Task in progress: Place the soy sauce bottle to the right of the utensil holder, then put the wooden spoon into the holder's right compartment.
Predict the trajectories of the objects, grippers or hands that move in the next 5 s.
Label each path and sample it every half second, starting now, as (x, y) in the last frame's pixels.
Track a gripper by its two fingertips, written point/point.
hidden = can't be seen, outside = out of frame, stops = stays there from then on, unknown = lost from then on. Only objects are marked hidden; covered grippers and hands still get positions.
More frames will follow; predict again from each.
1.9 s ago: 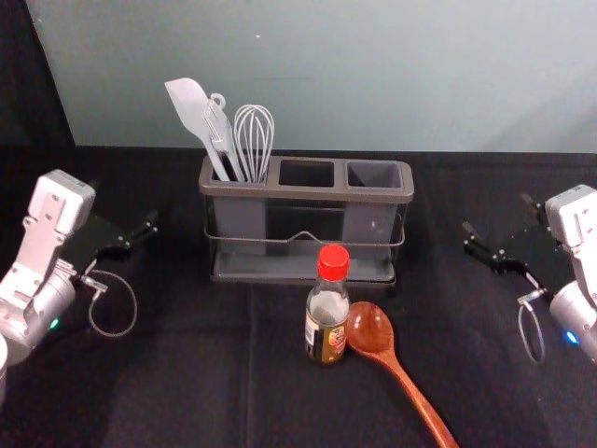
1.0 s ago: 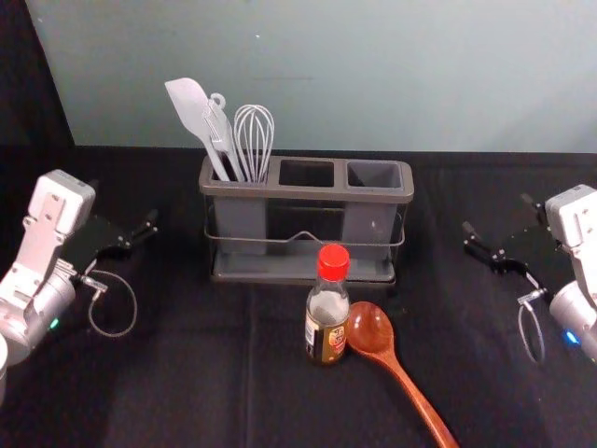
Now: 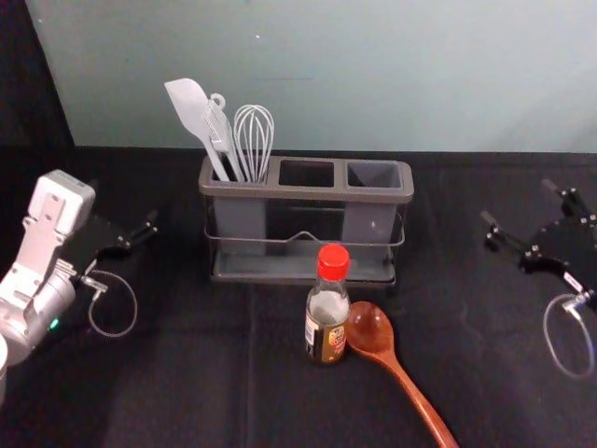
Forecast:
soy sauce bottle with red cap: (327, 308) (327, 308) (327, 308) (327, 308) (327, 308) (327, 308) (329, 307) (334, 298) (374, 280) (435, 259) (479, 240)
robot's right gripper: (483, 219)/(540, 187) (444, 283)/(484, 235) (381, 327)/(407, 271) (331, 311)/(357, 253) (308, 290)/(335, 238) (308, 288)/(333, 239) (313, 275)/(327, 249) (318, 271)/(328, 250) (357, 245)/(368, 223) (464, 224)/(478, 205) (480, 202)/(495, 187)

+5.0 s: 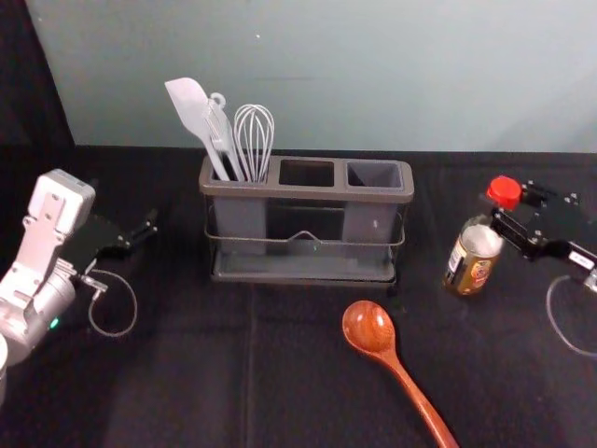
soy sauce bottle with red cap: (479, 240) (457, 225) (445, 221) stops
robot's right gripper: (480, 202)/(495, 187) (454, 187)/(469, 173) (439, 181)/(453, 168) (436, 182)/(450, 170) (436, 184)/(450, 172) (430, 189)/(456, 166) (425, 195)/(463, 162) (452, 166)/(497, 128) (431, 197)/(474, 152) (373, 304)/(413, 262) (350, 343)/(394, 310)

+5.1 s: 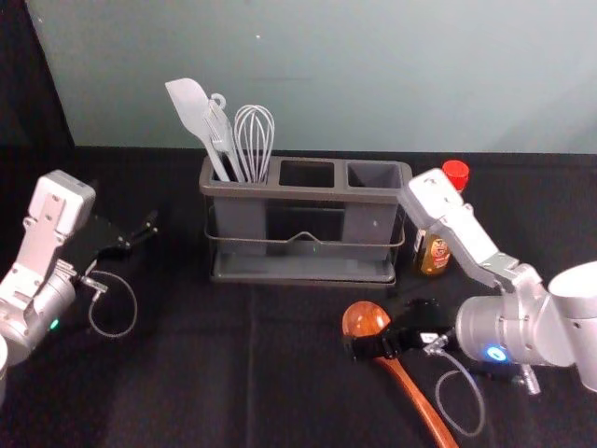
wooden spoon: (395, 366) (395, 366) (395, 366) (395, 366) (395, 366) (396, 365) (396, 366) (396, 336) (404, 247) (416, 155) (407, 86)
robot's right gripper: (348, 345)/(393, 312) (347, 344)/(391, 312) (342, 342)/(386, 311) (339, 341)/(383, 310) (341, 339)/(384, 308) (343, 337)/(381, 310) (344, 337)/(380, 312) (343, 301)/(380, 277) (352, 205)/(390, 176) (391, 91)/(431, 58) (370, 35)/(417, 1)

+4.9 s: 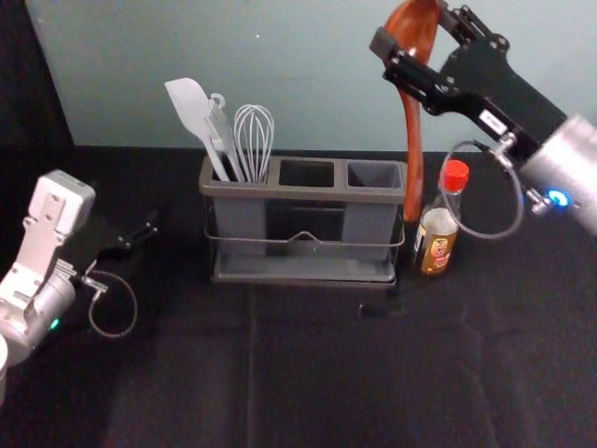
wooden spoon: (411, 91) (389, 63) (377, 58) (375, 89) (373, 120) (372, 148) (375, 164) (374, 171) (373, 177) (358, 175) (358, 175)
robot's right gripper: (377, 40)/(423, 7) (351, 16)/outside (340, 14)/outside (335, 36)/(382, 6) (331, 77)/(375, 46) (340, 104)/(383, 73) (346, 124)/(388, 92) (344, 136)/(385, 104) (344, 139)/(386, 106) (341, 142)/(391, 103) (344, 132)/(395, 92)

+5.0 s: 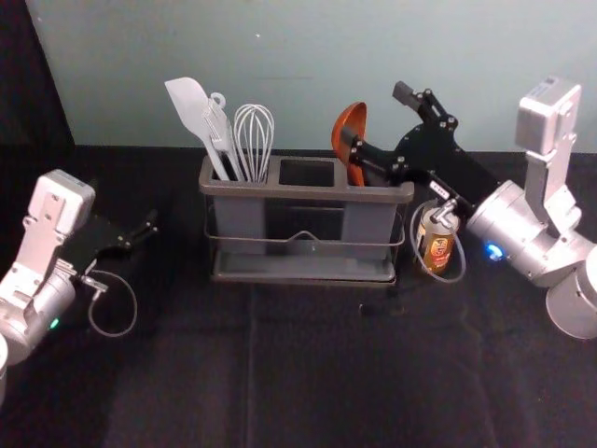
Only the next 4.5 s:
robot's right gripper: (344, 132)/(395, 92) (379, 113)/(437, 74) (452, 141)/(516, 108) (485, 192)/(548, 165) (469, 232)/(527, 211) (461, 238)/(520, 221) (473, 235)/(533, 223) stops

